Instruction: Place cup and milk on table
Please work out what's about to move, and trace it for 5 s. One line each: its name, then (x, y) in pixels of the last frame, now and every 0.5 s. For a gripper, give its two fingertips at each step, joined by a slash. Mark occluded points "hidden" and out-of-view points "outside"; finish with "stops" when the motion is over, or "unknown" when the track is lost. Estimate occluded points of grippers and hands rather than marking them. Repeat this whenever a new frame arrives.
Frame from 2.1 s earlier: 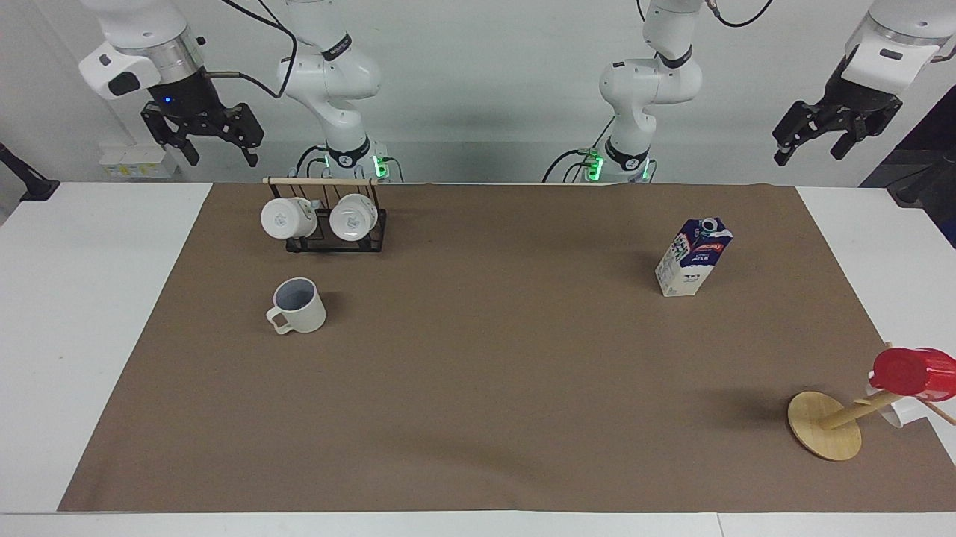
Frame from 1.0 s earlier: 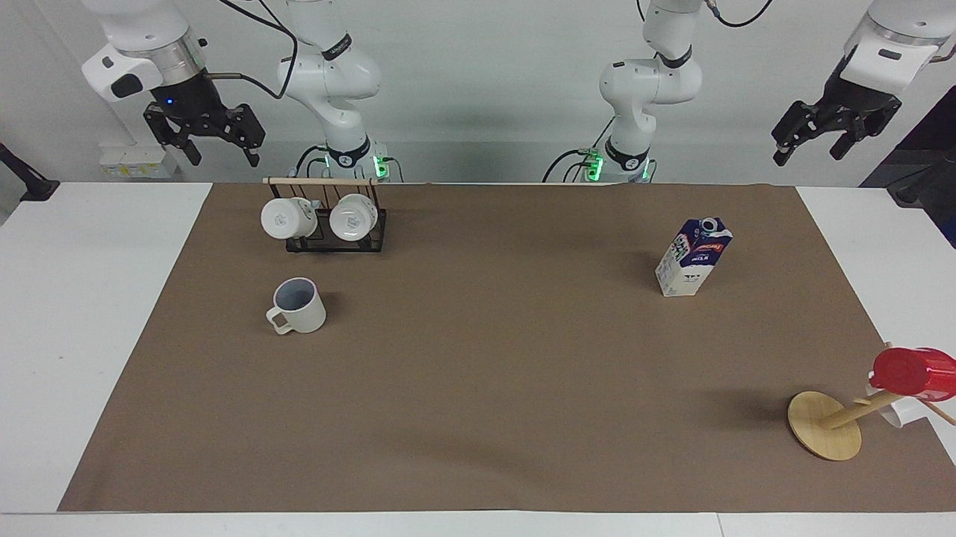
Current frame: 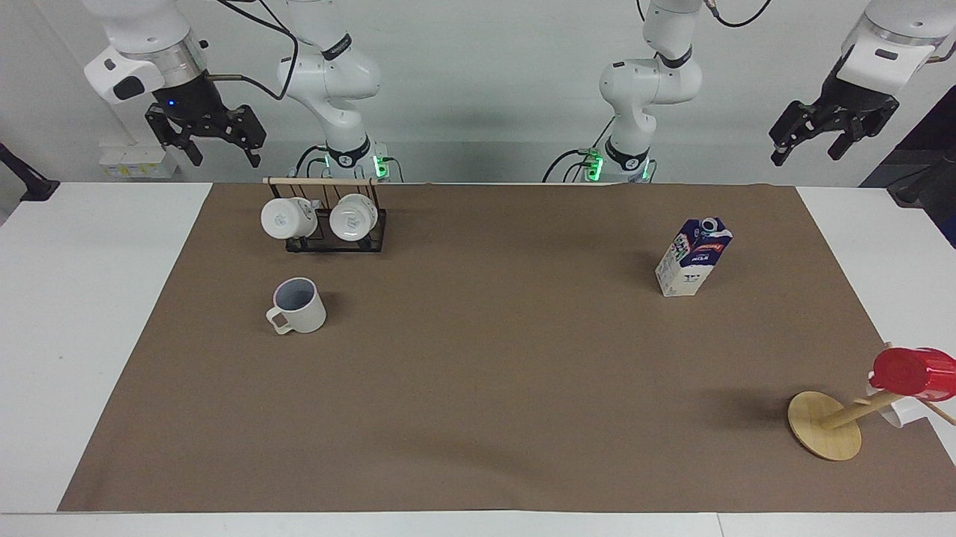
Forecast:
white mug with dark interior: (297, 304) (297, 304) (297, 304) (297, 304) (297, 304) (297, 305) (296, 309) (295, 315) (310, 304) (363, 289) (422, 274)
robot's right gripper: (200, 162)/(254, 163) (204, 176)/(257, 178) (220, 221)/(270, 222) (247, 269)/(294, 269) (281, 296)/(326, 294) (293, 310)/(335, 309) (306, 313)/(326, 312) (312, 315)/(314, 315) (325, 300)/(327, 300) (380, 286)/(382, 286) (442, 271)/(444, 271)

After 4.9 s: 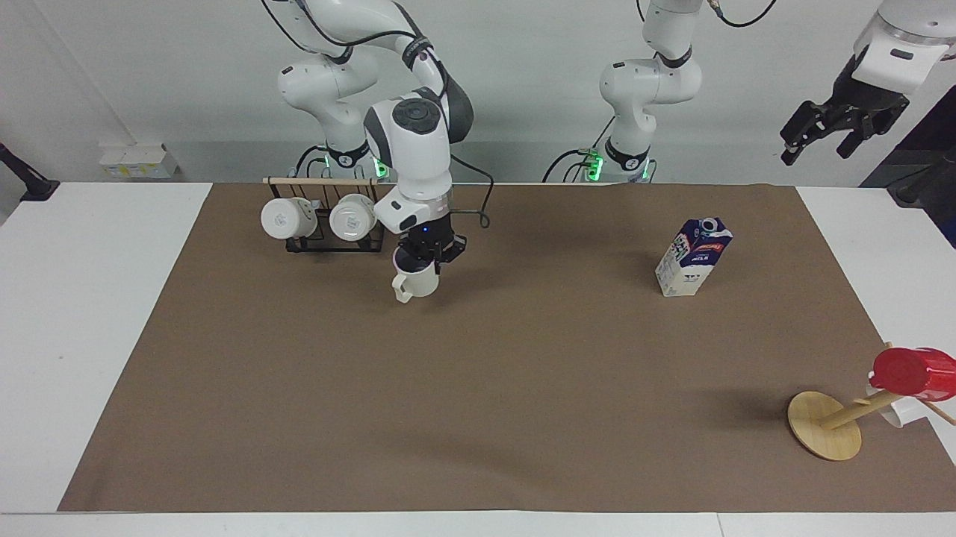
white mug with dark interior: (415, 274) (462, 272) (476, 275) stops
blue and white milk carton: (693, 257) (693, 257) (693, 257) (693, 257) (693, 257) (693, 257) (699, 258) (702, 252) (664, 242) (609, 234) (577, 237)
robot's left gripper: (790, 161)/(842, 154) (786, 161)/(839, 154) (747, 174)/(797, 172) (701, 215)/(748, 218) (688, 235)/(732, 238) (685, 237)/(722, 240) (697, 240)/(716, 241) (707, 234)/(726, 235) (672, 224)/(692, 224) (599, 210)/(618, 210) (551, 222)/(570, 222)
robot's right gripper: (434, 272)/(436, 272) (481, 272)/(483, 272) (494, 275)/(496, 275) (489, 281)/(491, 281) (489, 281)/(491, 281) (474, 280)/(504, 285) (421, 268)/(465, 273) (388, 243)/(434, 247) (324, 217)/(372, 219) (265, 202)/(313, 204) (212, 195)/(262, 198)

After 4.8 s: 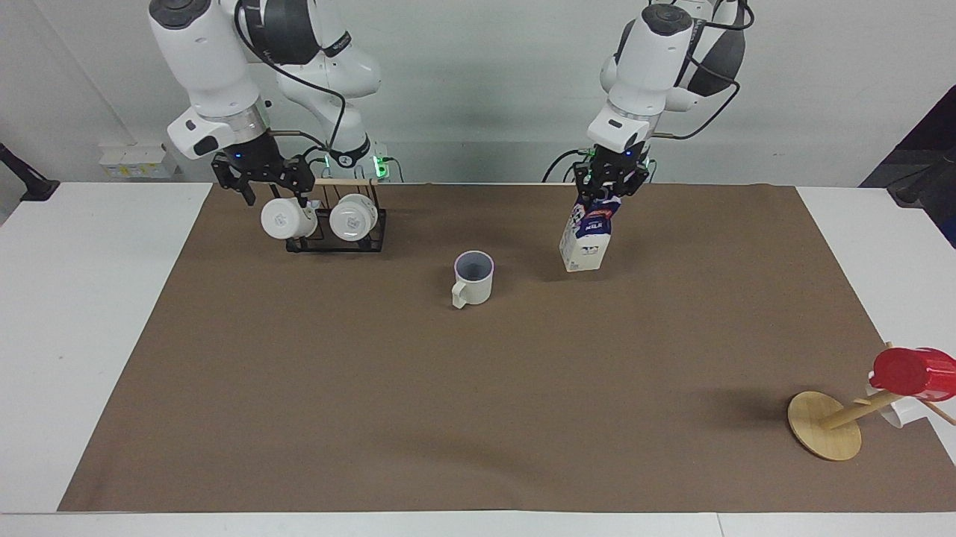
blue and white milk carton: (590, 231) (547, 249) (528, 255) (524, 255) stops
robot's left gripper: (563, 216)/(581, 216) (538, 232)/(556, 232) (518, 237)/(535, 237) (514, 236)/(540, 237) (505, 230)/(546, 230) (509, 211)/(550, 209) (574, 201)/(618, 198) (675, 184)/(722, 184) (731, 173)/(781, 175) stops
robot's right gripper: (223, 201)/(272, 203) (187, 174)/(240, 178) (185, 162)/(242, 164) (188, 165)/(245, 166) stops

